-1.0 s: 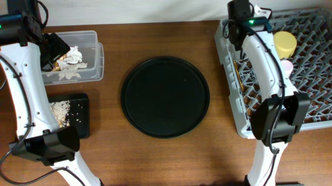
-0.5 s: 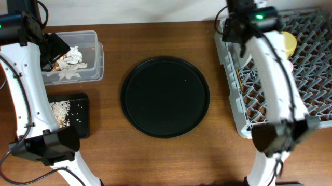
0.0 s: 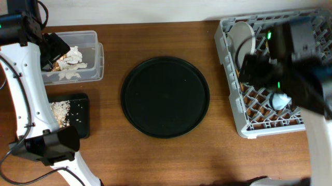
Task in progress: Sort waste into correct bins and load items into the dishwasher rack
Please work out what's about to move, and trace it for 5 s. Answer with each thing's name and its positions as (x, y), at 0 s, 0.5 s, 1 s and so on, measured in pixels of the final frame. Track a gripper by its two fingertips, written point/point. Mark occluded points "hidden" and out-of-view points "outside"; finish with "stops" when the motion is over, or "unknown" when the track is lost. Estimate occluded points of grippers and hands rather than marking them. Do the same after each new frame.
robot's left gripper: (36, 74)/(61, 54) (36, 74)/(61, 54) (36, 74)/(61, 54) (36, 74)/(61, 54) (36, 74)/(61, 54) (36, 74)/(61, 54) (36, 74)/(61, 54) (36, 74)/(61, 54) (36, 74)/(61, 54) (36, 73)/(64, 57) (56, 92)/(87, 82)
robot's right gripper: (244, 73)/(281, 79) (219, 121)/(252, 119) (215, 121)/(247, 117) (224, 116)/(250, 112) (226, 115)/(251, 110) (236, 111)/(261, 111) stops

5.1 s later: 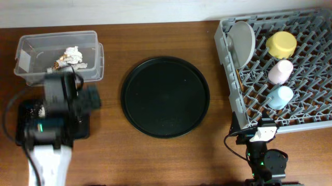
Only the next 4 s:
robot's left gripper: (60, 100)/(91, 92) (74, 120)/(103, 115) (85, 119)/(113, 118) stops

